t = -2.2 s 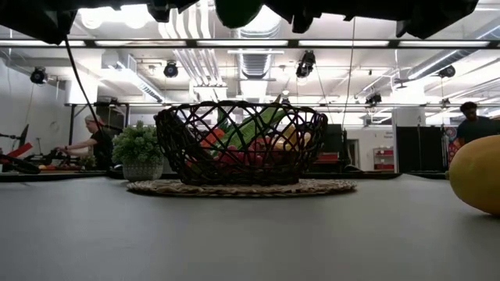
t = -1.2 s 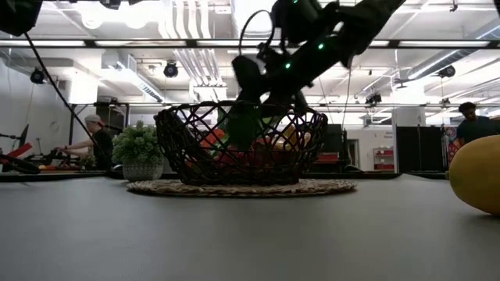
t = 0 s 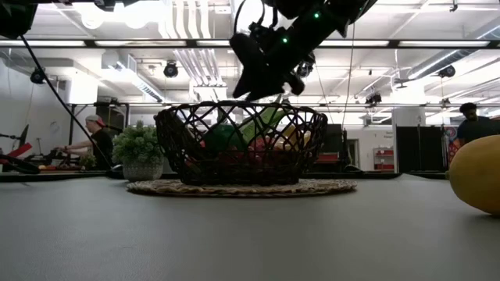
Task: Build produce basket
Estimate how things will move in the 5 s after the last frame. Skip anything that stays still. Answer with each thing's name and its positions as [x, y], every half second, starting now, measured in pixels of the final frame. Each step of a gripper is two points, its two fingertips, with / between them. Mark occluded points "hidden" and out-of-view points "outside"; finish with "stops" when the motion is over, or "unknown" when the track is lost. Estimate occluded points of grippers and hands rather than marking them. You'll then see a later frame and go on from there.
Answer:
robot's left gripper: outside outside outside outside outside outside [222, 60]/[222, 58] [227, 126]/[228, 126] [234, 114]/[234, 114] [259, 47]/[260, 46] outside
robot's right gripper: [236, 96]/[246, 100] [232, 123]/[232, 123] [241, 126]/[241, 126] [228, 112]/[228, 112] [227, 115]/[227, 115] [243, 102]/[243, 102] [294, 25]/[294, 25] [315, 54]/[315, 54] [317, 61]/[317, 61] [331, 91]/[331, 91] [354, 72]/[354, 72]

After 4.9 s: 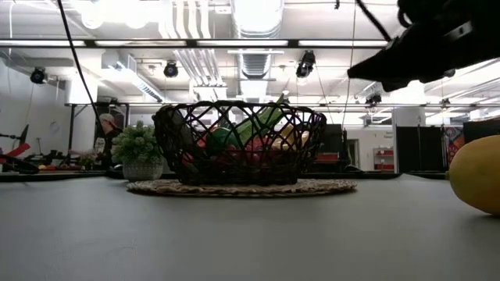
dark green cucumber: hidden hidden hidden hidden hidden hidden hidden [42, 14] [161, 39] [180, 65] [198, 91]
robot's left gripper: outside outside outside outside outside outside outside outside [186, 20]/[189, 19] [229, 64]/[232, 64] [219, 86]/[223, 86]
robot's right gripper: [348, 74]/[348, 74] [383, 96]/[383, 96] [378, 82]/[378, 82] [377, 83]/[377, 83] [368, 45]/[368, 45] [366, 41]/[366, 41] [360, 24]/[360, 24] [363, 12]/[363, 12] [365, 12]/[365, 13] [367, 22]/[367, 22] [367, 26]/[367, 26]

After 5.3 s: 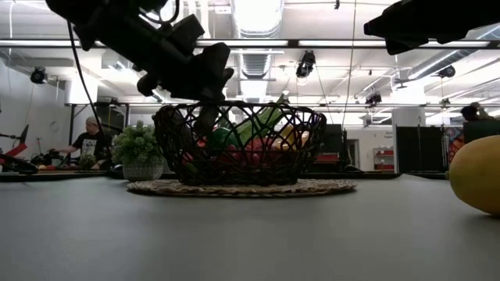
dark green cucumber: [209, 106] [201, 132] [196, 147] stops
yellow mango: [492, 175] [492, 175] [492, 175] [492, 175] [492, 175] [492, 175] [492, 175] [492, 174] [457, 150] [366, 97] [252, 74]
robot's left gripper: [215, 97]/[219, 96] [211, 98]/[223, 96] [198, 40]/[208, 34] [206, 27]/[197, 9] outside outside outside outside outside outside outside
robot's right gripper: [368, 27]/[368, 27] [368, 27]/[368, 27] [368, 29]/[368, 29] [363, 47]/[363, 47] [411, 66]/[411, 66] [452, 107]/[434, 107] outside/[490, 132] outside/[498, 171] outside [351, 68]/[339, 75] [249, 63]/[257, 67]

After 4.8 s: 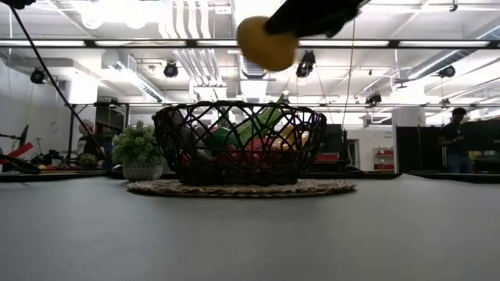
yellow mango: [267, 44] [252, 88] [250, 114] [249, 128] [250, 132] stops
watermelon slice: hidden hidden hidden hidden hidden hidden hidden hidden hidden [498, 192] [445, 141]
robot's right gripper: [268, 32]/[269, 39] [247, 83]/[254, 86] [247, 99]/[255, 102] [242, 119]/[254, 120] [247, 102]/[262, 105] [284, 32]/[299, 61] [440, 79]/[476, 87] outside outside outside outside

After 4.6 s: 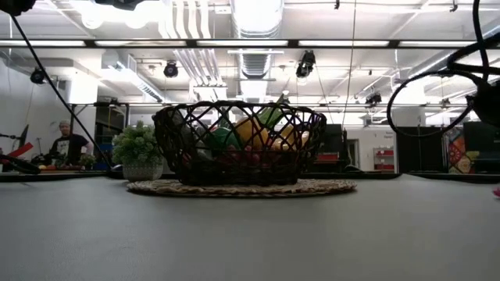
watermelon slice: [498, 192] [431, 128] [364, 64] [297, 0] [267, 69] [243, 97] [241, 95] [239, 93] [240, 91] [242, 90] [242, 77]
robot's right gripper: outside [474, 128]/[473, 141] outside outside [271, 73]/[283, 74] [244, 94]/[259, 93] [239, 94]/[263, 92] [240, 91]/[263, 90] [239, 94]/[258, 92] [238, 91]/[266, 87] [251, 71]/[275, 67]

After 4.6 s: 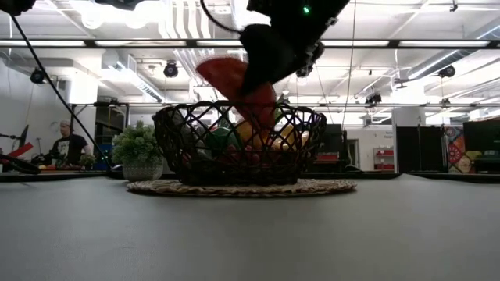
watermelon slice: [242, 90] [242, 73] [243, 57] [244, 61] [248, 97] [252, 133] [253, 148] stops
robot's left gripper: outside outside outside [228, 13]/[228, 13] outside [67, 0]/[67, 0] [95, 37]/[95, 37] [96, 45]/[96, 45] [95, 29]/[95, 29] [96, 22]/[96, 22] [97, 24]/[97, 24]
robot's right gripper: [244, 94]/[266, 86] [248, 63]/[272, 62] [243, 51]/[270, 54] [241, 41]/[268, 46] [273, 58]/[288, 52] outside/[273, 8] [330, 33]/[301, 31] [377, 41]/[353, 38] [407, 23]/[381, 25] [404, 11]/[382, 24] [394, 83]/[381, 86]

